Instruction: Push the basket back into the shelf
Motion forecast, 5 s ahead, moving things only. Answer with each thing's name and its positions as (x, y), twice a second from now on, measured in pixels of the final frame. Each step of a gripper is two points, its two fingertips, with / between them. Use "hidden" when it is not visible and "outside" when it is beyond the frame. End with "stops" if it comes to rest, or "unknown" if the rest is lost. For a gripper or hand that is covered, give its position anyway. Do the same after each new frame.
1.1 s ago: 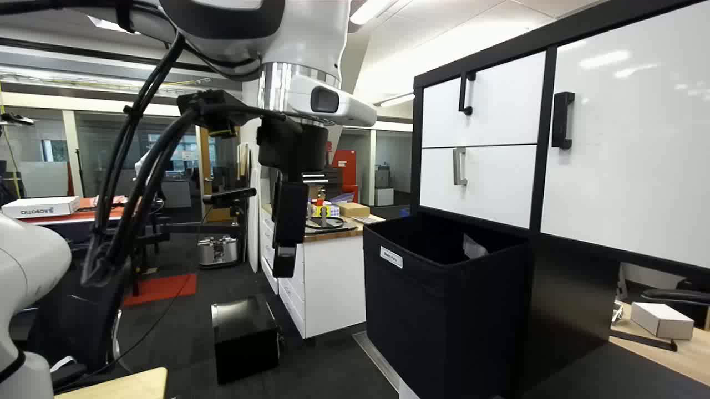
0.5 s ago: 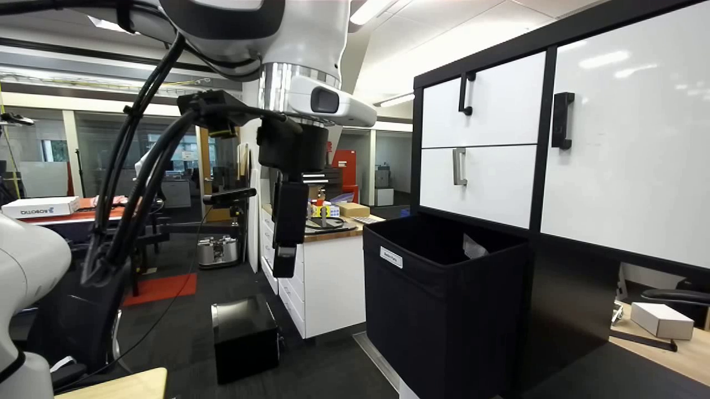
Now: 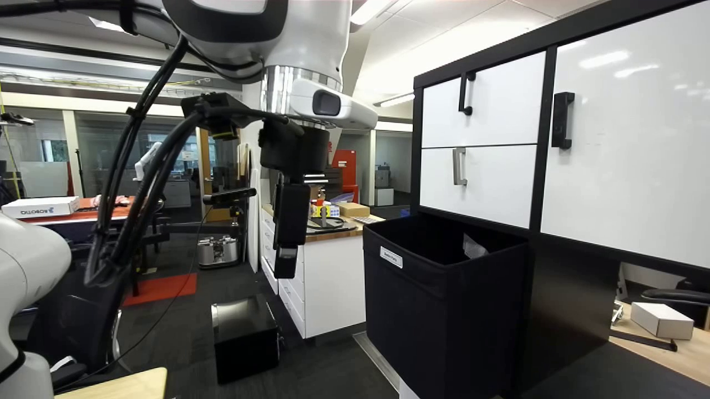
gripper: (286, 277)/(282, 251) (299, 271)/(295, 252) (322, 266)/(313, 249) (342, 269)/(328, 252) (349, 279)/(336, 261) (349, 279)/(336, 260) (351, 284)/(336, 266) (362, 300)/(344, 285) (371, 311)/(361, 301) (389, 320)/(388, 319) (409, 312)/(408, 311)

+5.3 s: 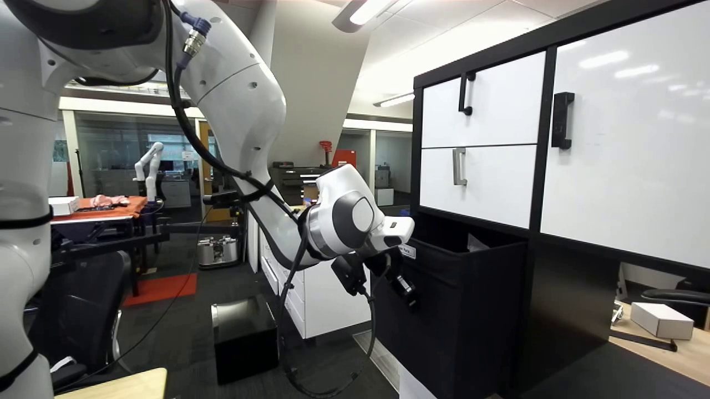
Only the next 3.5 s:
black fabric basket: (459, 304) (474, 301) (490, 297) (501, 295) stops
gripper: (414, 309)/(413, 309) (427, 306)/(426, 305) (436, 303)/(436, 303) (449, 300)/(448, 299) (442, 301)/(439, 300) (392, 304)/(381, 294) (368, 295)/(351, 280) (359, 292)/(342, 277)

